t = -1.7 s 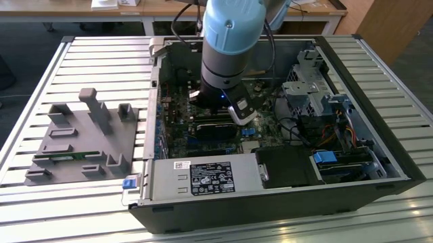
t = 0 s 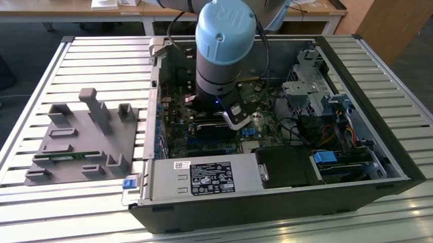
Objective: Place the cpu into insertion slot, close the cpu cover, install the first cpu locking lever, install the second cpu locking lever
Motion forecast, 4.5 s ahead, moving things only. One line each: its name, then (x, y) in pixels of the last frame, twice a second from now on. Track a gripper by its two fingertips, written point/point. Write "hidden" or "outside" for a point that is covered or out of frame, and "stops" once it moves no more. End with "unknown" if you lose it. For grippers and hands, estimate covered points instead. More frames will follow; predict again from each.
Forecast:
gripper: (210, 117)/(209, 117) (209, 117)/(209, 117) (209, 116)/(209, 116) (208, 115)/(208, 115) (207, 114)/(207, 114) (207, 114)/(206, 114) (206, 113)/(206, 113) (206, 109)/(206, 109) (206, 106)/(206, 106) (206, 103)/(206, 103)

